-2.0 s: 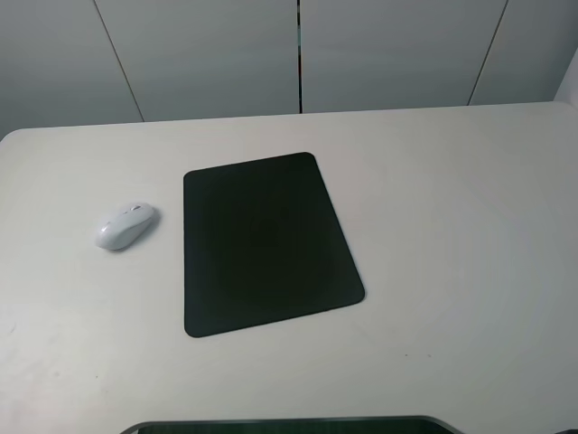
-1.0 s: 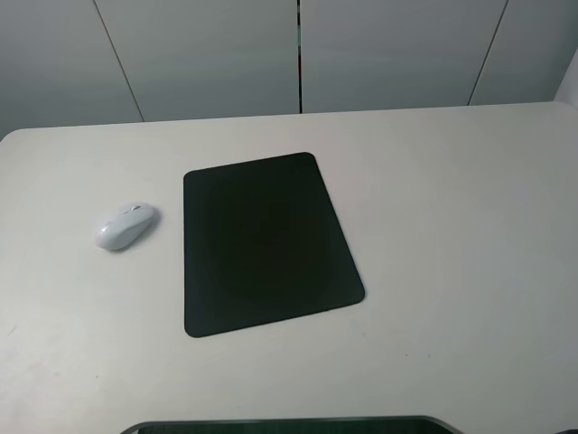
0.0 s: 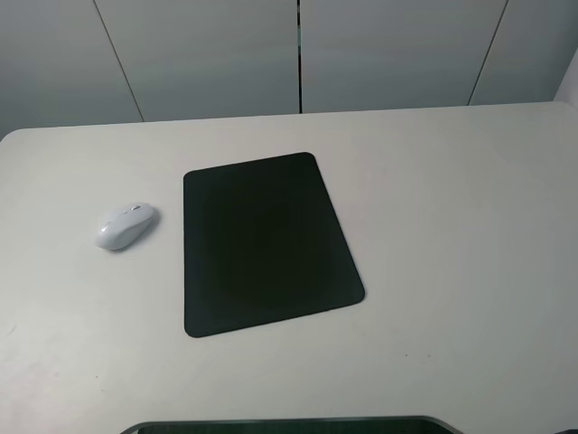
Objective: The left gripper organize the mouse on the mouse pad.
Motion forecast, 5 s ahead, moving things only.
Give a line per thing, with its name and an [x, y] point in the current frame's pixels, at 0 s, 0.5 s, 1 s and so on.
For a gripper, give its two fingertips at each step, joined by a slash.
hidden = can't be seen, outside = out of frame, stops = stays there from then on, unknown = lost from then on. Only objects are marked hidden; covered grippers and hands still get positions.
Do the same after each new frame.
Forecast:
left gripper: outside outside outside outside [2, 206]/[35, 226] [17, 211]/[70, 234] [54, 207]/[101, 228] [81, 209]/[124, 232] [92, 214]/[133, 236] [102, 219]/[142, 241] [105, 220]/[142, 241]

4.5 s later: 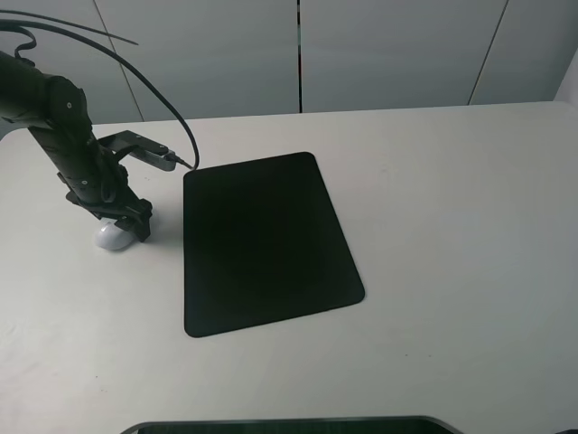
white computer mouse: [125, 226] [125, 226] [125, 227] [123, 221] [117, 200] [119, 188] [131, 187] [159, 184] [207, 177] [228, 190] [243, 208]
left gripper: [102, 219]/[143, 241] [105, 220]/[142, 241] [108, 222]/[141, 240] [108, 217]/[139, 233] [100, 195]/[136, 210] [100, 188]/[141, 194] [110, 197]/[157, 188] [141, 199]/[185, 181] [190, 190]/[232, 176] [210, 202]/[252, 190] [225, 218]/[266, 207]

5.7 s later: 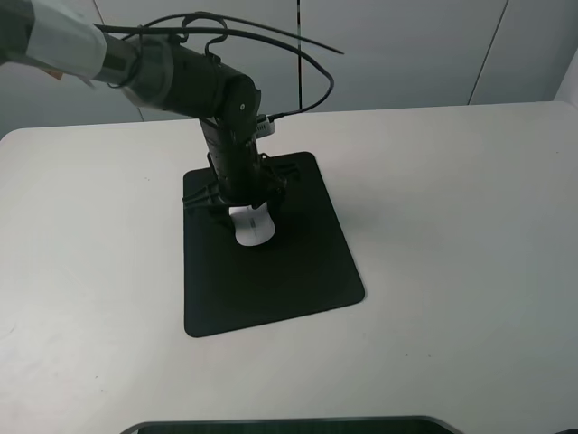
left gripper: [233, 229]/[273, 220] [231, 230]/[271, 222] [228, 233]/[268, 226] [220, 236]/[273, 225] [214, 214]/[274, 205] [206, 158]/[271, 157] [179, 123]/[241, 136] [130, 104]/[191, 129] [31, 128]/[99, 151] outside outside

